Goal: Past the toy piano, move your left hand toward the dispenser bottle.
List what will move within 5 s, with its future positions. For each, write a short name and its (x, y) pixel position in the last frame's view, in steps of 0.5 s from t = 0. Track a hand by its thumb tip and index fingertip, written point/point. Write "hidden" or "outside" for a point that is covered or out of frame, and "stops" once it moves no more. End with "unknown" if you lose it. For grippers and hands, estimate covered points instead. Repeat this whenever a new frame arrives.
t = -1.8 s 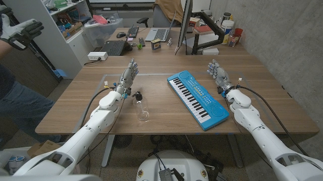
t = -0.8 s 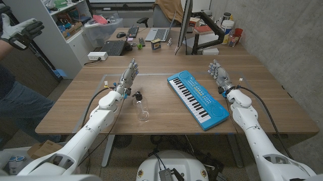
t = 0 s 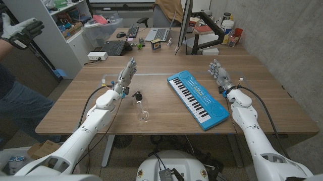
left robot hand: (134, 61)/(133, 57) (133, 62)/(131, 58) (131, 62)/(130, 58) (130, 63)/(128, 59) (129, 63)/(127, 59) (128, 63)/(125, 59) (127, 62)/(125, 58) (127, 61)/(125, 57) (127, 61)/(125, 56) (131, 60)/(128, 54) (135, 61)/(131, 53)

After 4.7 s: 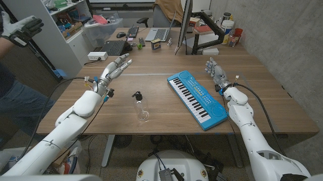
left robot hand: (132, 60)/(129, 54) (137, 61)/(133, 53) (141, 62)/(138, 53) (145, 67)/(141, 56) (146, 70)/(142, 59) (147, 73)/(143, 60) (150, 75)/(147, 61) (152, 77)/(150, 63) (155, 79)/(153, 63) (155, 81)/(154, 64) (155, 84)/(154, 67)
gloved human hand: (5, 12)/(35, 17) (5, 10)/(36, 15) (4, 9)/(36, 14) (4, 8)/(34, 13) (2, 8)/(33, 12) (1, 8)/(32, 12) (1, 8)/(32, 12) (3, 7)/(34, 11) (3, 7)/(34, 11) (2, 6)/(34, 10) (1, 6)/(32, 9)

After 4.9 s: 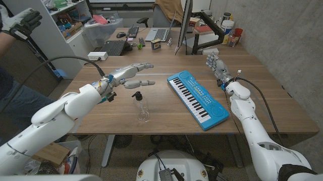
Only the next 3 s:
left robot hand: (155, 83)/(154, 66) (156, 87)/(156, 70) (158, 91)/(158, 73) (158, 95)/(160, 77) (156, 97)/(159, 80) (154, 98)/(156, 81) (153, 99)/(155, 83)

